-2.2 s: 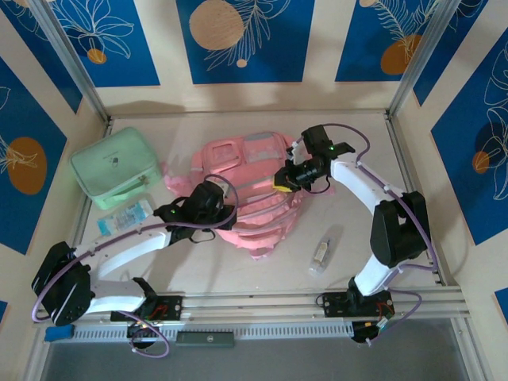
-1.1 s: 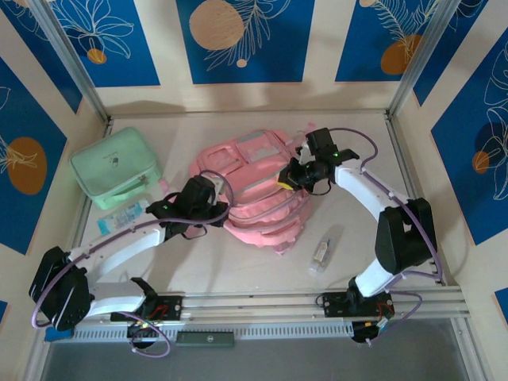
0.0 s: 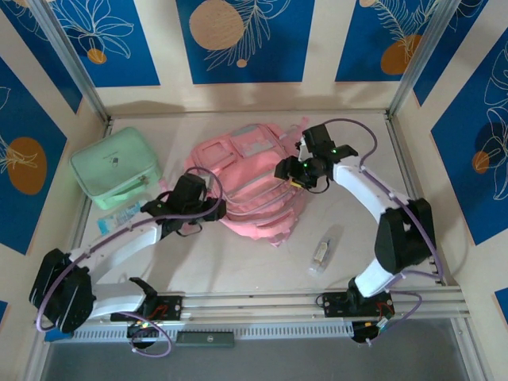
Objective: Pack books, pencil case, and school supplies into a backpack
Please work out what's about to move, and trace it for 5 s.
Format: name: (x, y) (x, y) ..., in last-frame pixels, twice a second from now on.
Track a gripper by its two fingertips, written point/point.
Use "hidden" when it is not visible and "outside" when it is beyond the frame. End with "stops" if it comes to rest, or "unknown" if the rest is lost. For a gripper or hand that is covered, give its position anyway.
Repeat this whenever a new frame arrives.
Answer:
small clear plastic case: (320, 256) (320, 256) (320, 256) (320, 256) hidden (312, 251) (312, 251) (312, 251) (314, 249) (318, 241) (318, 238)
left gripper: (225, 202)/(222, 216) (246, 233)/(244, 245) (262, 240)/(260, 252) (266, 241)/(264, 253) (266, 239)/(264, 250) (265, 238)/(262, 250) (263, 238)/(261, 250) (262, 237)/(259, 249) (261, 231)/(257, 243) (262, 204)/(254, 218) (266, 199)/(256, 212)
right gripper: (275, 173)/(293, 186) (289, 226)/(309, 231) (299, 253)/(321, 262) (297, 255)/(327, 271) (295, 254)/(323, 266) (288, 248)/(324, 266) (291, 247)/(322, 264) (296, 248)/(320, 261) (301, 247)/(318, 257) (304, 240)/(321, 248) (305, 237)/(321, 245)

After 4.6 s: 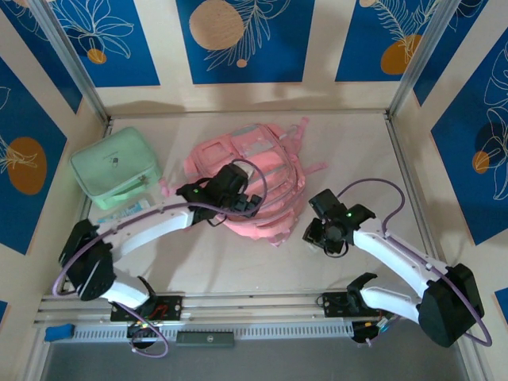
small clear plastic case: (318, 240) (317, 238) (313, 231) (309, 224) (293, 204) (278, 186) (274, 187) hidden hidden hidden hidden
left gripper: (262, 198)/(253, 214) (268, 199)/(256, 211) (258, 192)/(251, 200) (249, 184)/(246, 188) (255, 182)/(253, 186) (262, 182)/(260, 186) (261, 182)/(259, 186) (262, 180)/(260, 185) (261, 180)/(259, 186) (241, 187)/(239, 196) (221, 195)/(218, 207)
right gripper: (305, 238)/(321, 246) (305, 237)/(321, 245) (301, 230)/(317, 238) (298, 224)/(313, 231) (283, 201)/(296, 210) (268, 180)/(279, 190) (266, 179)/(275, 189) (271, 180)/(279, 189) (279, 184)/(290, 194) (254, 196)/(263, 206) (230, 208)/(236, 218)

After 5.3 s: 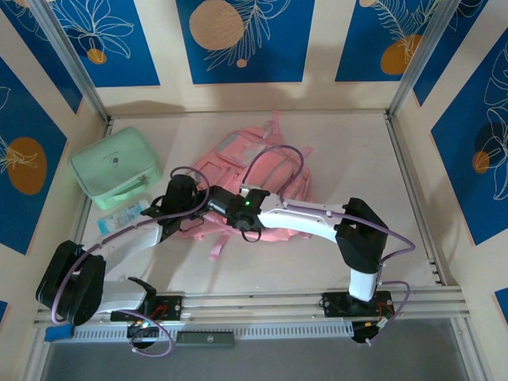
pink backpack: (250, 187) (250, 186) (250, 184) (259, 186) (262, 189) (261, 190) (261, 190) (261, 190) (261, 191) (256, 193) (246, 194)
left gripper: (210, 199)/(206, 213) (208, 210)/(206, 216) (208, 210)/(206, 214) (219, 192)/(216, 196) (224, 192)/(220, 204) (238, 206)/(233, 218) (241, 206)/(237, 215) (244, 206)/(241, 212) (245, 205)/(243, 209) (232, 198)/(229, 202) (211, 188)/(209, 192)
right gripper: (216, 215)/(220, 225) (217, 214)/(219, 219) (219, 213)/(221, 217) (244, 218)/(245, 222) (249, 224)/(251, 227) (252, 225)/(253, 229) (252, 225)/(253, 229) (252, 225)/(253, 229) (253, 224)/(255, 228) (271, 218)/(272, 222) (283, 210)/(285, 216)

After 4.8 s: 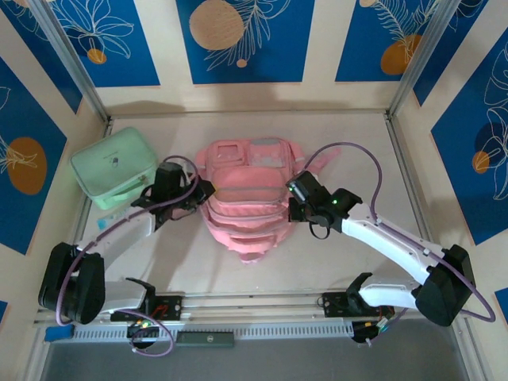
pink backpack: (248, 194) (243, 192) (241, 190) (240, 188) stops
left gripper: (214, 190)/(211, 194) (207, 187)/(205, 190) (217, 186)/(213, 195) (230, 188)/(224, 201) (236, 198)/(231, 207) (229, 204)/(227, 208) (226, 203)/(224, 207) (224, 198)/(220, 206) (215, 193)/(210, 204) (200, 192)/(197, 202) (186, 190)/(184, 200)
right gripper: (289, 213)/(290, 217) (275, 206)/(277, 215) (268, 201)/(271, 211) (261, 200)/(264, 210) (258, 204)/(261, 212) (257, 207)/(259, 212) (259, 204)/(261, 208) (265, 194)/(268, 203) (278, 188)/(280, 200) (294, 186)/(296, 197) (311, 184)/(312, 194)

